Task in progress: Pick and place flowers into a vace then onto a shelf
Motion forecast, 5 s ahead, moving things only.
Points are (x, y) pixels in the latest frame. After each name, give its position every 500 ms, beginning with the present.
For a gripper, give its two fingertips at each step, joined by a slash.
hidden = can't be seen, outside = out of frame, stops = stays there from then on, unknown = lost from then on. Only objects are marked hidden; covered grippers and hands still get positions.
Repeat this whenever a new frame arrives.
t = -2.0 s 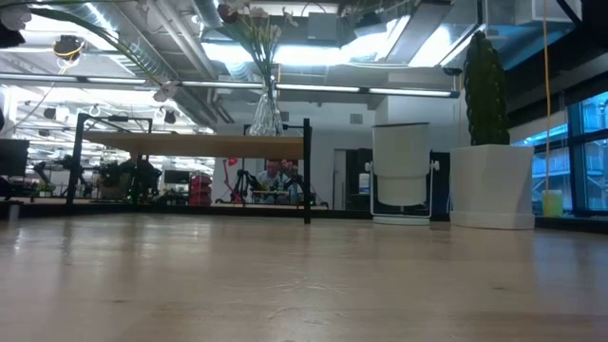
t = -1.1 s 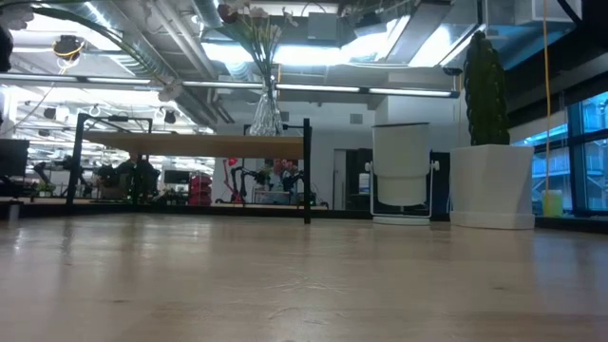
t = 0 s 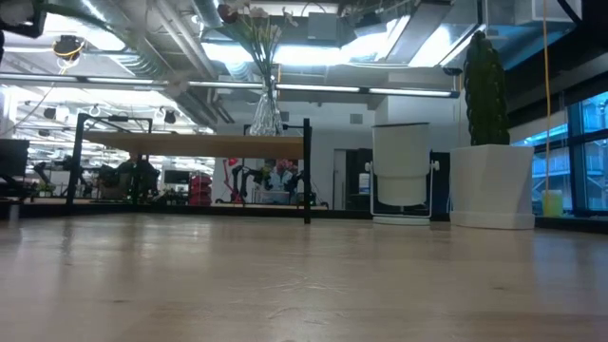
bunch of long-stemmed flowers: (95, 21) (109, 12) stops

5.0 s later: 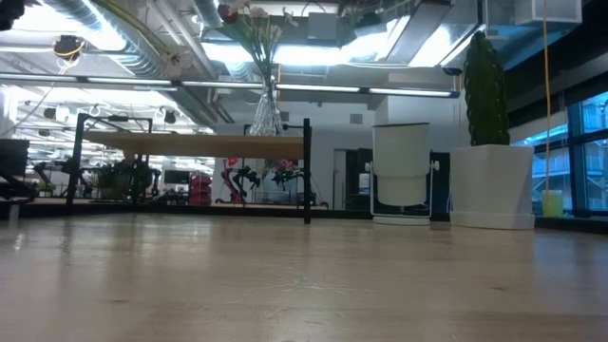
bunch of long-stemmed flowers: (112, 11) (113, 13) (116, 13) (146, 9) (185, 7) (177, 9) (158, 8) (139, 9) (124, 11) stops
robot's left gripper: outside outside outside outside outside outside (32, 179)/(32, 179) outside outside outside outside

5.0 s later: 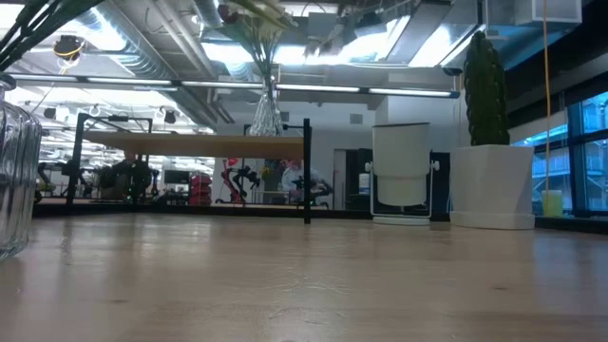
ribbed glass jar vase: (4, 173) (4, 173) (7, 172) (10, 171) (13, 171) (16, 171) (20, 171) (23, 170) (45, 111) (118, 40) (168, 18)
bunch of long-stemmed flowers: (123, 10) (123, 10) (125, 10) (127, 11) (129, 12) (131, 13) (133, 14) (138, 14) (182, 8) hidden hidden
robot's left gripper: outside outside outside (4, 110)/outside (27, 109)/outside (41, 102)/outside (44, 118)/(0, 93) (48, 111)/(21, 94) (61, 75)/(39, 54) outside outside

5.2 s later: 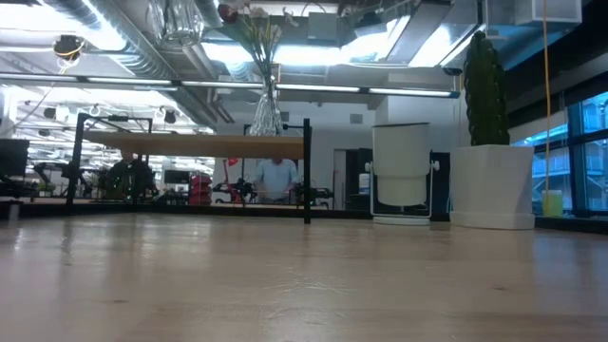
ribbed glass jar vase: (176, 17) (175, 29) (180, 56) (183, 80) (179, 104) (170, 117) stops
bunch of long-stemmed flowers: hidden hidden (179, 5) (180, 12) (174, 24) (163, 36) stops
robot's left gripper: outside outside (183, 39)/(191, 37) (190, 55)/(198, 50) (180, 88)/(189, 86) (171, 104)/(181, 102) (169, 105)/(180, 103) (165, 105)/(177, 102) (165, 102)/(176, 100) (163, 103)/(179, 99) (164, 103)/(182, 96)

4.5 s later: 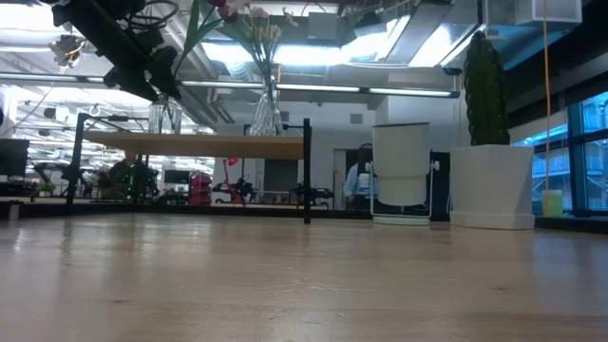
robot's left gripper: (163, 103)/(179, 99) (164, 103)/(182, 96) (155, 106)/(174, 100) (146, 106)/(165, 95) (142, 32)/outside (148, 9)/outside (165, 36)/outside (172, 49)/(154, 11) (172, 64)/(154, 27) (172, 75)/(155, 42) (172, 88)/(156, 57)
robot's right gripper: outside outside outside outside outside outside outside outside outside outside outside/(417, 19)

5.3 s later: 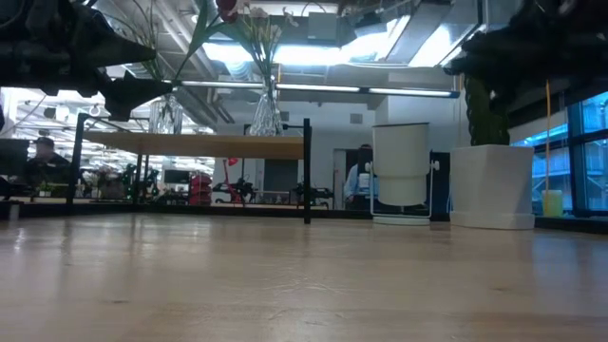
robot's left gripper: (172, 88)/(156, 57) (172, 88)/(156, 59) (171, 111)/(163, 93) (170, 113)/(171, 100) stops
robot's right gripper: (453, 39)/(445, 56) (468, 58)/(460, 73) (468, 127)/(465, 138) (468, 145)/(467, 151) stops

